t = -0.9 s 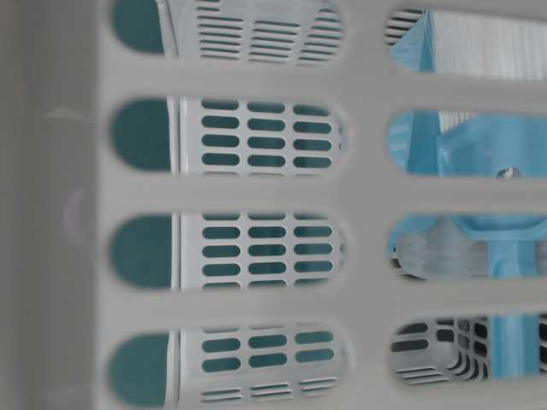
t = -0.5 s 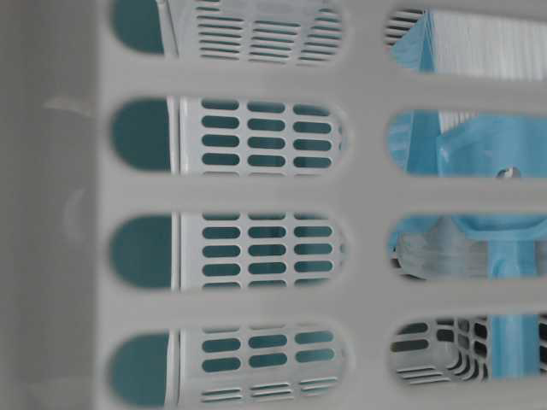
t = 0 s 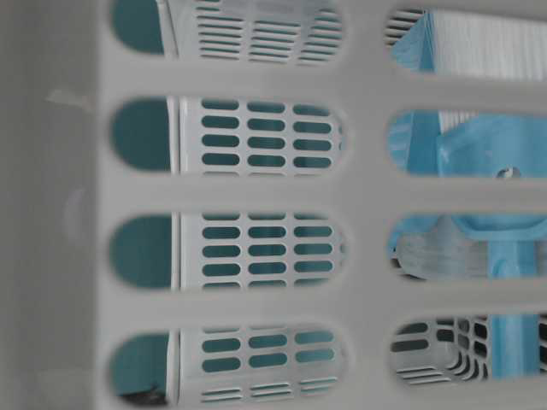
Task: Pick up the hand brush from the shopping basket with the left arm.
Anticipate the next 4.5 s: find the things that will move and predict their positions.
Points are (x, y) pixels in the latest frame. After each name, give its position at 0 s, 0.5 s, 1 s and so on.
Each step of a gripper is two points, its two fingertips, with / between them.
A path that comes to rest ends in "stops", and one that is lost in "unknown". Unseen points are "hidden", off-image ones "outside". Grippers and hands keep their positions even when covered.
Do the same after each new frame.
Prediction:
blue hand brush: (504, 188) (504, 188) (504, 188) (504, 188) (475, 188) (432, 188) hidden hidden (38, 103) (59, 115)
black robot gripper: outside outside outside (543, 348)/(480, 332) (472, 343)/(419, 340) (368, 352)/(316, 343) outside outside outside outside

